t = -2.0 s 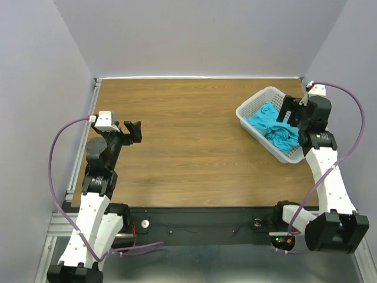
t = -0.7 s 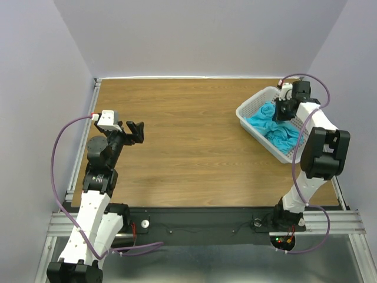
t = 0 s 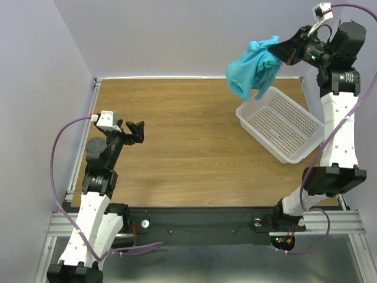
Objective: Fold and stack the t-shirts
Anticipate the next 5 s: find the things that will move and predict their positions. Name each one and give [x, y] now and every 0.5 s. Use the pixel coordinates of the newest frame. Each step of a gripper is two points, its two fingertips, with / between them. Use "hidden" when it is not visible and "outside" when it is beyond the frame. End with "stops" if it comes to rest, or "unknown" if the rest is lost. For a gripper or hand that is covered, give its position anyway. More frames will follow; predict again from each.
turquoise t-shirt: [254, 67] [207, 117] [195, 143] [190, 153] stops
white perforated plastic basket: [280, 124] [280, 124] [283, 125] [289, 122] [301, 116] [305, 112] [305, 112] [305, 113] [303, 116] stops
robot's right gripper: [269, 47]/[269, 47] [218, 83]/[219, 82] [230, 113]/[245, 103] [251, 131]/[264, 123] [269, 119]/[273, 118] [264, 103]/[275, 101] [267, 103]/[275, 101] [268, 104]/[271, 103] [267, 102]/[269, 102] [263, 102]/[273, 102] [262, 88]/[280, 86]

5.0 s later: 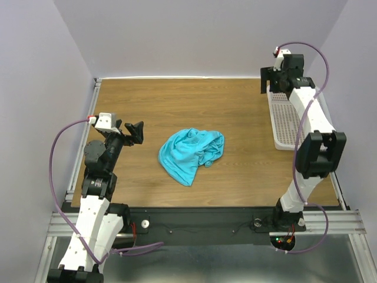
turquoise t-shirt: [190, 153] [190, 153] [190, 153] [190, 153] [190, 153] [190, 153] [190, 153] [190, 153] [190, 153] [190, 153] [191, 135]
robot's left gripper: [121, 120]/[142, 121] [123, 120]/[142, 121] [146, 134]/[161, 132] [164, 136]/[180, 136] [166, 137]/[182, 138] [166, 138]/[182, 139] [169, 141]/[184, 143] [181, 127]/[195, 134] [189, 128]/[197, 132] [198, 134]/[198, 134] [196, 105]/[196, 105]
robot's right gripper: [262, 88]/[280, 86] [249, 114]/[263, 107] [240, 134]/[249, 125] [239, 141]/[247, 130] [239, 142]/[247, 131] [239, 143]/[247, 132] [239, 143]/[247, 132] [239, 143]/[247, 132] [239, 144]/[247, 134] [239, 145]/[247, 134] [232, 133]/[239, 122]

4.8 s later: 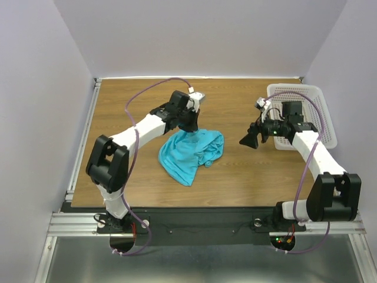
turquoise t-shirt: [190, 153] [193, 114] [187, 127] [184, 133] [189, 132] [199, 134] [201, 137] [201, 136] [202, 135] [206, 132] [211, 127]
robot's left gripper: [198, 129]/[198, 129] [189, 93]/[189, 93] [186, 98]/[186, 98] [185, 102]/[185, 102] [181, 102]/[181, 102] [172, 104]/[179, 105] [174, 116]/[185, 123] [196, 136]/[207, 143] [198, 134]/[204, 138] [206, 142]/[206, 142] [205, 125]/[205, 125]
robot's right gripper: [239, 142]/[246, 131] [221, 126]/[226, 113] [202, 116]/[208, 105] [201, 129]/[204, 113] [196, 121]/[196, 121] [208, 115]/[208, 115] [207, 119]/[207, 119] [206, 115]/[206, 115] [208, 116]/[208, 116] [210, 114]/[210, 114] [228, 99]/[228, 99]

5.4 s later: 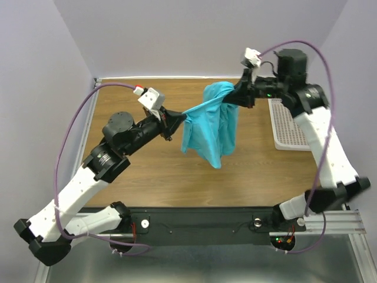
turquoise t-shirt: [212, 124] [171, 134] [167, 133] [167, 133] [167, 133] [179, 128] [183, 126] [183, 127] [185, 128] [186, 133] [186, 140]
robot's left gripper: [185, 115]/[185, 115] [138, 117]/[138, 117] [125, 103]/[134, 101] [126, 124]/[141, 120] [147, 147]/[158, 141] [168, 146]/[180, 143] [181, 152]/[193, 151] [190, 146]/[195, 146] [178, 135]/[178, 135] [149, 118]/[149, 118] [192, 161]/[192, 161]
robot's right gripper: [223, 96]/[223, 96] [186, 120]/[193, 115] [196, 140]/[201, 134] [187, 148]/[193, 144] [189, 143]/[189, 143] [229, 108]/[229, 108] [229, 110]/[229, 110] [228, 110]/[228, 110] [237, 106]/[237, 106] [245, 101]/[245, 101] [240, 107]/[240, 107]

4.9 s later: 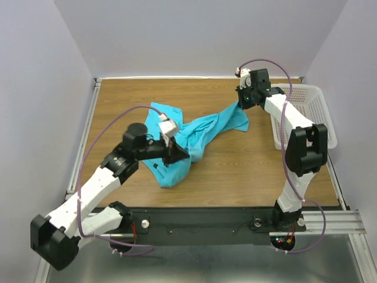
turquoise t-shirt: [186, 138] [187, 150] [188, 150] [188, 150] [188, 150] [188, 147] [184, 140] [178, 141] [178, 141] [178, 141] [183, 145]
robot's left gripper: [189, 154]/[189, 154] [187, 165]/[195, 171] [145, 141]/[158, 137] [137, 151]/[149, 144] [139, 146]/[146, 143] [140, 140]/[140, 140] [134, 120]/[134, 120] [126, 108]/[132, 105] [121, 100]/[133, 96] [128, 117]/[140, 113] [129, 119]/[141, 115]
robot's right gripper: [239, 105]/[239, 105] [250, 115]/[250, 115] [245, 122]/[259, 109] [215, 183]/[208, 167] [204, 190]/[196, 176] [198, 187]/[197, 186] [189, 200]/[189, 200] [195, 176]/[192, 164] [226, 164]/[228, 155] [231, 165]/[232, 160] [239, 177]/[239, 177]

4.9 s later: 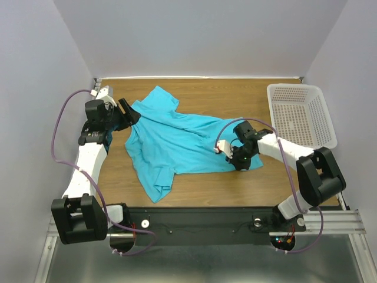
turquoise t-shirt: [181, 143] [188, 149] [189, 150] [189, 150] [188, 150] [185, 152] stops
robot's left gripper: [128, 119]/[140, 114] [130, 120]/[141, 116] [134, 132]/[145, 127] [146, 153]/[154, 146] stops
robot's right gripper: [236, 170]/[236, 170] [237, 176]/[236, 167] [234, 123]/[239, 119] [223, 127]/[228, 124] [221, 129]/[221, 129] [206, 139]/[206, 138] [214, 142]/[220, 131] [211, 136]/[220, 131] [207, 134]/[214, 130] [206, 136]/[212, 133] [210, 138]/[210, 138]

